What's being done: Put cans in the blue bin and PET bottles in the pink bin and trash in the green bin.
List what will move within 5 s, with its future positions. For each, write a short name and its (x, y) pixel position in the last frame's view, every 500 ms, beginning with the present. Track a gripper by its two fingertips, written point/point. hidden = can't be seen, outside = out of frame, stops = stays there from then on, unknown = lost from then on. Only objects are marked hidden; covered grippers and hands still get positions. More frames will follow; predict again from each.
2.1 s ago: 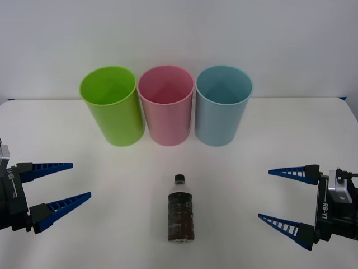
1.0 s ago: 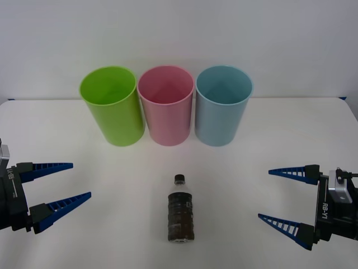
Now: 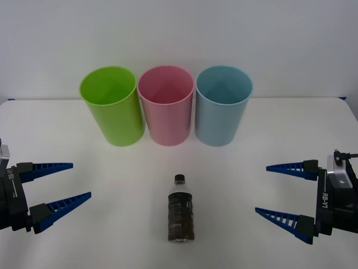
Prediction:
robot's right gripper: (258, 209)/(267, 170) (253, 204)/(265, 176) (226, 199)/(246, 181) (213, 210)/(235, 188) (210, 206)/(220, 167) (222, 206)/(210, 165) (221, 202)/(198, 176) (211, 208)/(183, 192) (205, 208)/(176, 197) (203, 216)/(173, 207) (193, 218)/(168, 212)

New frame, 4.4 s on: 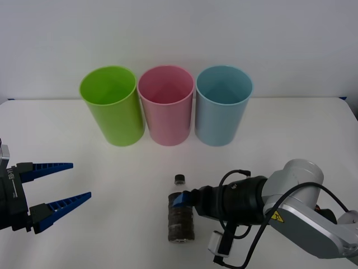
dark-labeled PET bottle: (181, 212) (181, 211) (182, 210) (180, 209) (173, 202) (165, 187) (164, 151) (163, 117) (159, 90) (155, 62) (151, 53)
robot's right gripper: (204, 214)/(175, 205) (196, 218)/(167, 211) (183, 213)/(175, 211) (179, 210)/(174, 209) (171, 203)/(167, 201) (161, 187)/(159, 183) (164, 164)/(164, 157) (153, 103)/(156, 95) (151, 54)/(155, 47) (149, 48)/(153, 43) (147, 58)/(150, 53)

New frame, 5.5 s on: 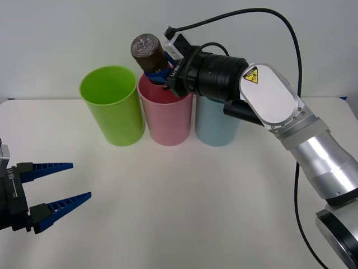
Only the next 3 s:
dark-labeled PET bottle: (154, 62) (155, 67) (163, 109) stops
robot's right gripper: (150, 67)/(153, 62) (149, 76)/(161, 57) (145, 82)/(164, 51) (144, 75)/(164, 43) (197, 119)/(210, 77) (243, 181)/(250, 137) (255, 211)/(259, 166)

